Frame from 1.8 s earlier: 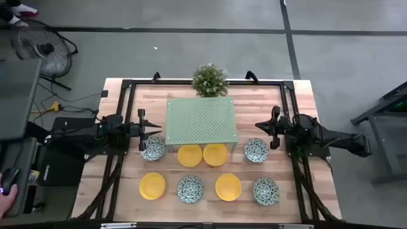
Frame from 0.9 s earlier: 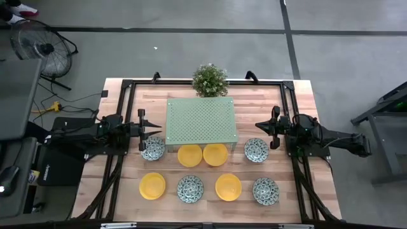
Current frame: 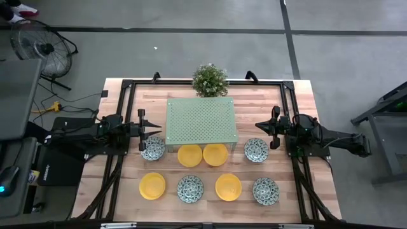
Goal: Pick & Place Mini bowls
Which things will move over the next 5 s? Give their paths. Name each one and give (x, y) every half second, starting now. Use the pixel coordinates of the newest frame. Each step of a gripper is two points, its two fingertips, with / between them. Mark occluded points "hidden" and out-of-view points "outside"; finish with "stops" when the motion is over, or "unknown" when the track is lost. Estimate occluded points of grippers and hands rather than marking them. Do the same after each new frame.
robot's right gripper: (255, 125)/(255, 125) (255, 125)/(255, 125) (255, 124)/(255, 124) (256, 118)/(256, 118) (261, 113)/(261, 113) (265, 126)/(265, 126) (265, 137)/(265, 135) (261, 144)/(263, 137) (259, 142)/(263, 136) (260, 143)/(262, 140) (261, 144)/(261, 144)

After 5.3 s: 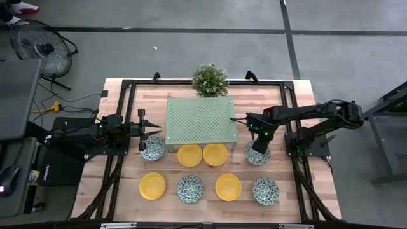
blue and white patterned bowl: (258, 153) (258, 146) (258, 139) (248, 130) (237, 121) (226, 113) (225, 113) (223, 115) stops
robot's right gripper: (264, 144)/(264, 144) (268, 138)/(268, 138) (264, 131)/(264, 131) (255, 118)/(255, 118) (235, 110)/(235, 110) (233, 108)/(233, 108) (233, 108)/(233, 108) (229, 110)/(229, 110) stops

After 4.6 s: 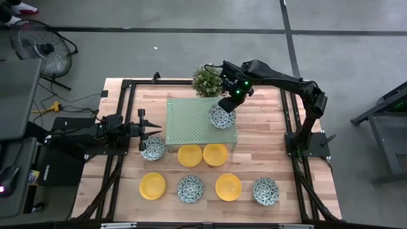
robot's right gripper: (229, 110)/(230, 110) (229, 110)/(230, 110) (228, 111)/(230, 109) (227, 111)/(231, 108) (228, 111)/(233, 107) (228, 112)/(233, 108) (233, 105)/(238, 101) (248, 101)/(252, 96) (268, 117)/(271, 111) (273, 137)/(276, 132) (266, 156)/(268, 150)

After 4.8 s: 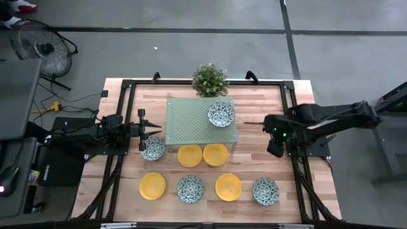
blue and white patterned bowl: (266, 191) (266, 191) (266, 191) (266, 191) (266, 191) (265, 193) (263, 195) (263, 195) (264, 194) (265, 188) (261, 172)
robot's right gripper: (269, 150)/(271, 144) (264, 165)/(265, 159) (269, 181)/(268, 173) (268, 182)/(268, 175) (265, 186)/(267, 180) (265, 185)/(265, 182) (265, 184)/(265, 184) (266, 185)/(266, 184) (266, 183)/(266, 183) (267, 177)/(267, 177) (263, 161)/(263, 161)

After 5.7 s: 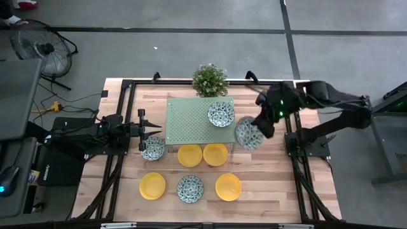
blue and white patterned bowl: (250, 133) (230, 113) (229, 110) (227, 108) (225, 106) (223, 110) stops
robot's right gripper: (251, 124)/(251, 124) (233, 107)/(233, 107) (226, 100)/(226, 100) (233, 100)/(233, 100) (232, 103)/(232, 103) (229, 107)/(229, 107) (229, 108)/(230, 108) (228, 109)/(231, 107) (228, 108)/(231, 105) (229, 105)/(232, 103) (236, 96)/(236, 95)

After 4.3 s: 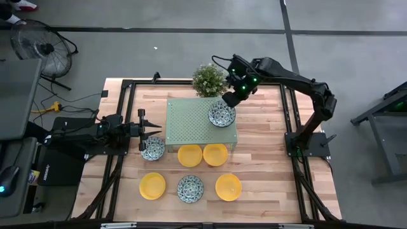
robot's right gripper: (228, 106)/(231, 104) (236, 98)/(238, 95) (229, 98)/(229, 97) (232, 106)/(232, 106) (235, 114)/(235, 114) (228, 116)/(228, 116) (228, 115)/(228, 115) (232, 133)/(232, 133) (241, 158)/(241, 158) (246, 180)/(246, 179) (246, 183)/(245, 182)

